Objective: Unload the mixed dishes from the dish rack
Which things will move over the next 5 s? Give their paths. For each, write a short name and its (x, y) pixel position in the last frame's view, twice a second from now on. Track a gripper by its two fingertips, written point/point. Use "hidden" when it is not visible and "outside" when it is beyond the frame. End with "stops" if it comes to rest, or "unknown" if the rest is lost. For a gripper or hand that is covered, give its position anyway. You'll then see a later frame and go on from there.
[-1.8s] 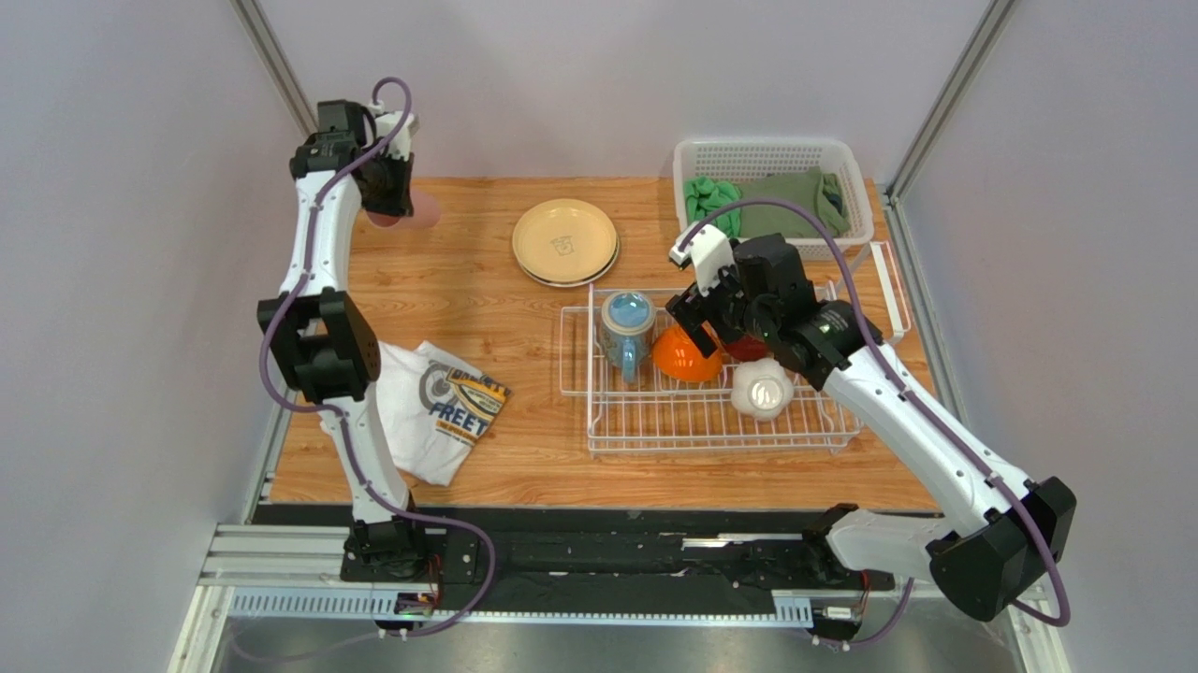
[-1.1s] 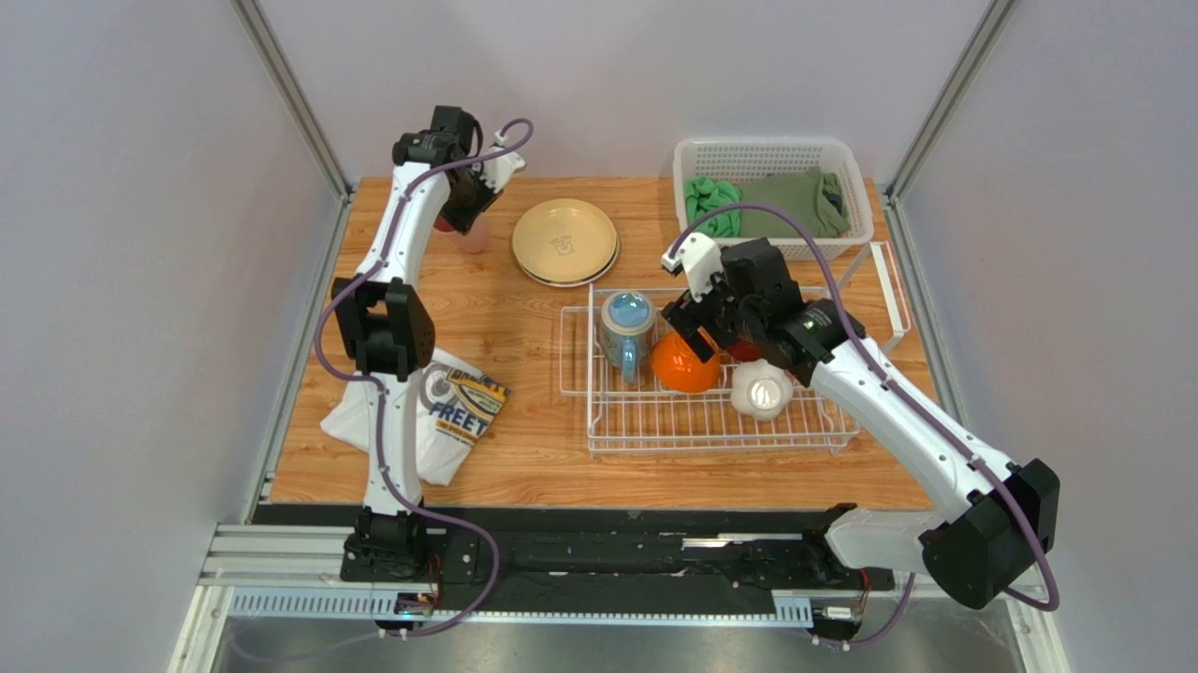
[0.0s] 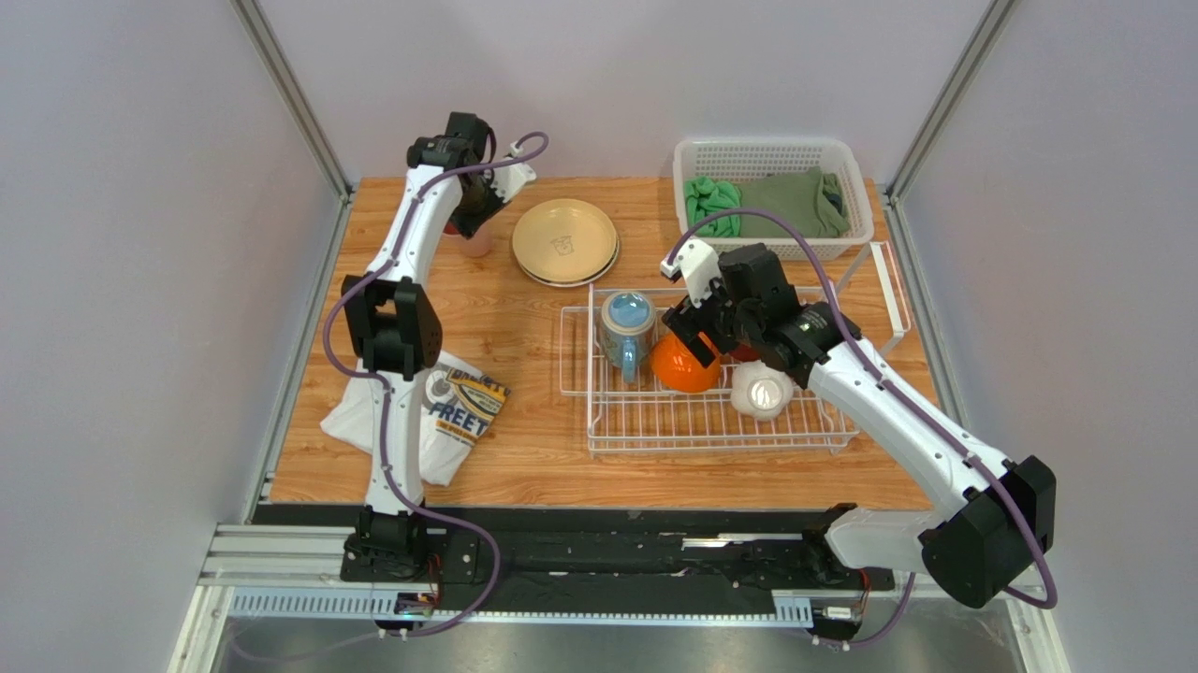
robot's left gripper: (471, 235)/(471, 236) (469, 236)/(472, 240) (472, 231)/(483, 245) (468, 209)/(496, 238) (462, 215)/(495, 244) (453, 233)/(489, 262) (447, 248)/(483, 278) (447, 258)/(482, 288) (447, 259)/(482, 289) stops
robot's right gripper: (688, 340)/(721, 305) (688, 341)/(721, 305) (689, 340)/(722, 305) (687, 356)/(718, 320) (658, 367)/(684, 332) (640, 353)/(670, 325) (661, 377)/(692, 340) (676, 388)/(704, 346) (669, 390)/(696, 347) stops

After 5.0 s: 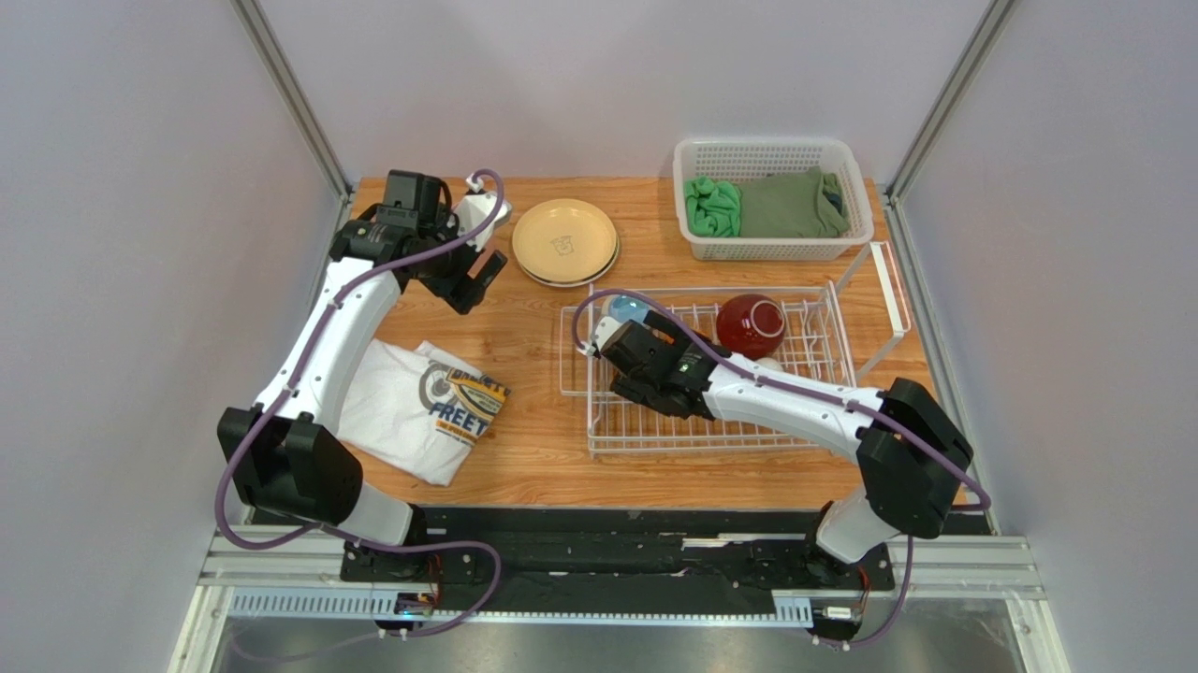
orange bowl with white inside: hidden (687, 357) (687, 353) (686, 339) (683, 325) hidden (629, 320) (624, 323) (617, 328) (613, 329) (596, 314)
robot's left gripper: (447, 269)/(482, 299) (447, 269)/(481, 300) (447, 268)/(481, 299) (446, 268)/(481, 299) (455, 260)/(489, 292) (493, 225)/(523, 262) (572, 244)/(590, 292) (587, 266)/(601, 320) (597, 277)/(608, 318) (607, 292)/(607, 292) (590, 278)/(590, 278)
robot's right gripper: (670, 385)/(693, 342) (673, 379)/(693, 341) (674, 376)/(692, 342) (675, 362)/(693, 328) (667, 341)/(692, 306) (676, 310)/(708, 276) (641, 337)/(665, 299) (632, 346)/(651, 307) (623, 351)/(639, 313) (622, 348)/(641, 314) (628, 339)/(653, 298)

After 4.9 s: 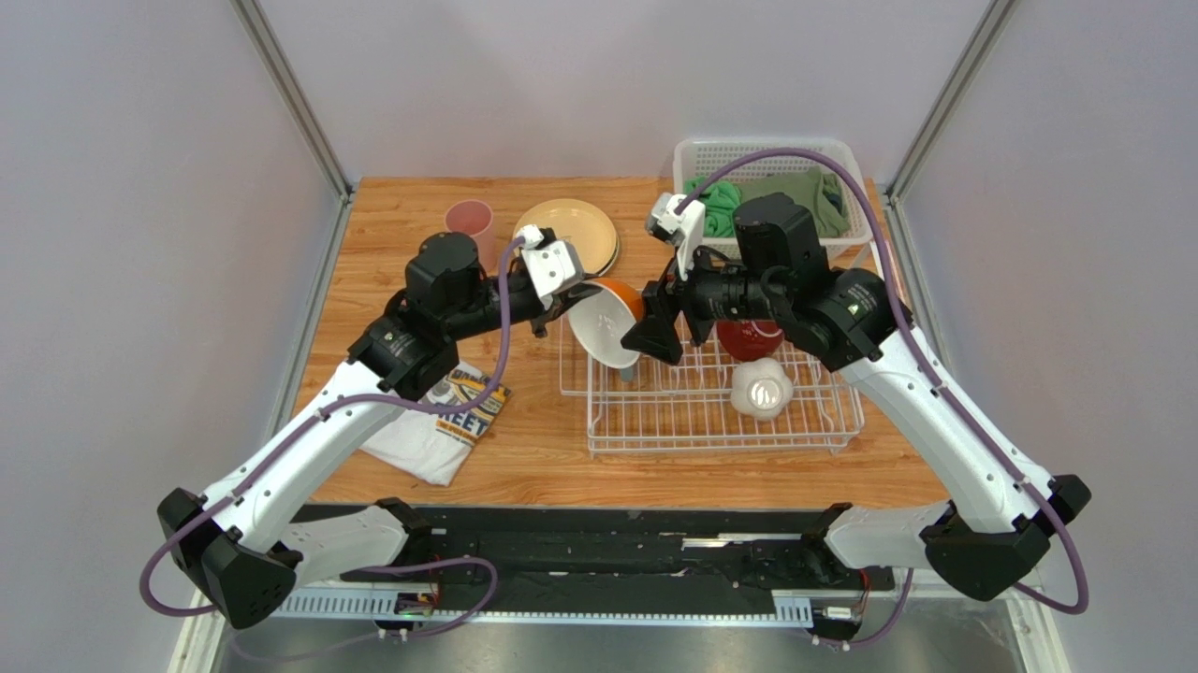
orange bowl with white inside: (608, 323) (560, 286) (494, 259) (453, 266) (447, 290) (449, 304) stops
robot's left gripper: (599, 282)/(599, 282) (562, 260)/(562, 260) (460, 232)/(460, 232) (425, 260)/(425, 260) (425, 293)/(425, 293) (429, 308)/(429, 308) (426, 310)/(426, 310) (426, 304)/(431, 304) (425, 304)/(441, 303) (411, 290)/(441, 291) (401, 277)/(433, 279)
robot's right gripper: (622, 341)/(644, 304) (644, 315)/(680, 275) (666, 303)/(708, 267) (677, 308)/(718, 276) (680, 313)/(720, 282) (678, 316)/(717, 285) (671, 326)/(707, 294) (661, 327)/(696, 293) (637, 336)/(668, 300) (627, 341)/(657, 303) (622, 356)/(651, 323)

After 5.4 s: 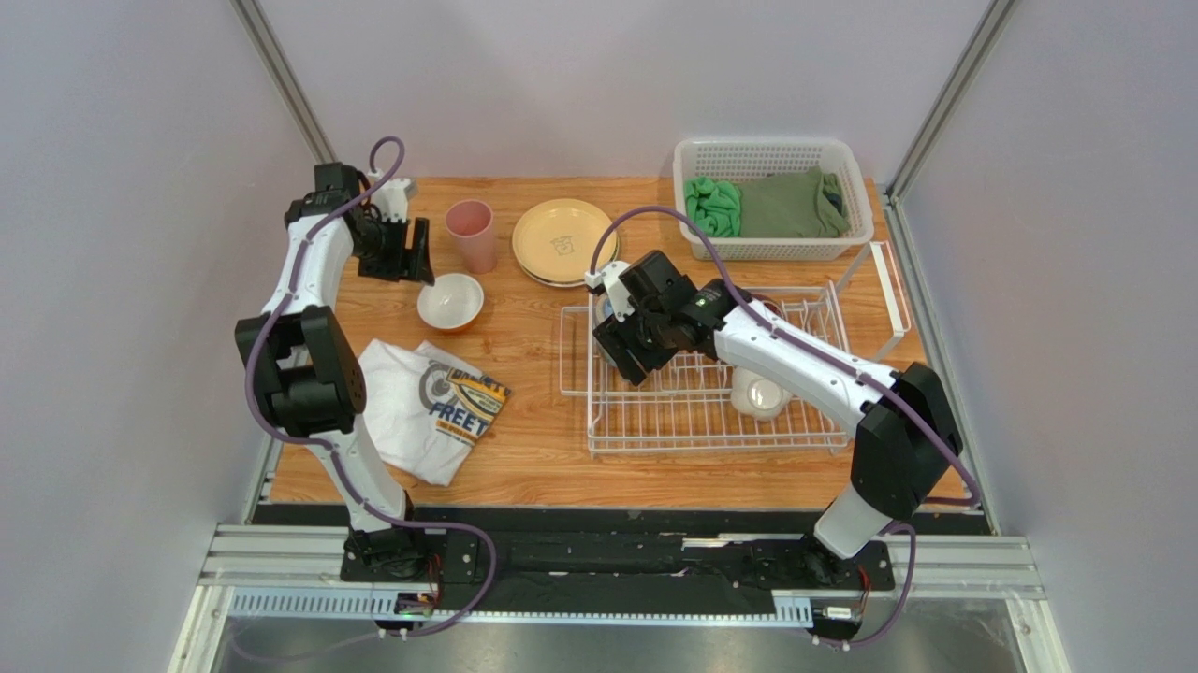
robot's right gripper: (624, 374)/(649, 350) (617, 373)/(641, 353) (622, 371)/(639, 359) (635, 366)/(648, 356) (631, 364)/(651, 348) (634, 370)/(651, 356) (635, 366)/(648, 356) (641, 363)/(650, 357) (647, 365)/(654, 359) (654, 336)/(662, 330) (653, 331)/(661, 325)

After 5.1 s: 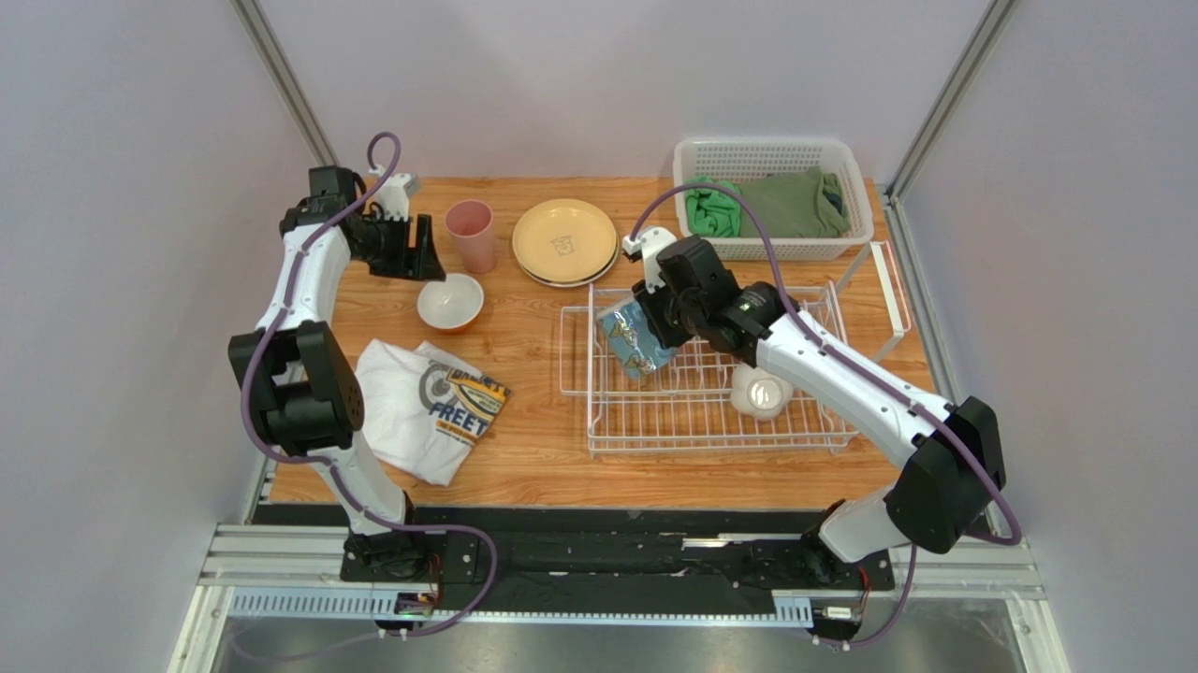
blue patterned mug: (636, 336) (644, 299) (651, 244) (647, 231) (639, 231) (639, 239) (641, 241) (646, 250) (643, 255) (605, 255) (513, 241)
robot's left gripper: (415, 273)/(444, 276) (424, 263)/(450, 269) (479, 224)/(510, 249) (546, 234)/(574, 267) (601, 257)/(624, 291) (627, 268)/(647, 301) (631, 259)/(649, 288) (636, 261)/(641, 269) (633, 261)/(633, 261) (603, 265)/(603, 265) (494, 220)/(494, 220)
robot's right gripper: (653, 327)/(662, 322) (662, 283)/(671, 278) (670, 230)/(680, 228) (668, 217)/(678, 217) (661, 219)/(670, 220) (660, 230)/(668, 231) (661, 229)/(669, 230) (663, 235)/(671, 238) (660, 239)/(674, 246) (663, 215)/(689, 224) (674, 208)/(700, 217)

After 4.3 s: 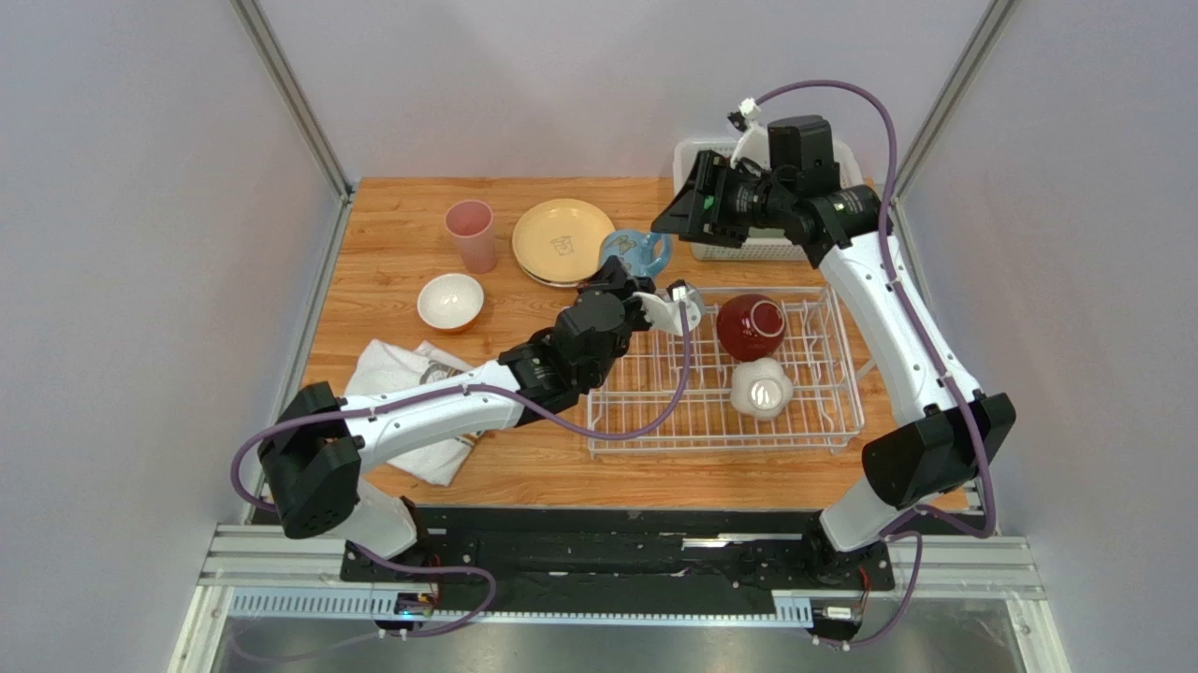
blue patterned mug: (635, 260) (543, 246) (458, 228) (410, 206) (409, 205) (411, 225) (413, 236) stops
robot's left gripper: (617, 261)/(617, 261) (531, 238)/(531, 238) (428, 197)/(428, 197) (382, 205)/(382, 205) (386, 194)/(386, 194) (385, 219)/(385, 219) (391, 230)/(391, 230) (393, 235)/(393, 235) (392, 237)/(392, 237) (388, 233)/(395, 232) (382, 226)/(401, 225)
robot's right gripper: (655, 225)/(681, 233) (674, 209)/(699, 217) stops

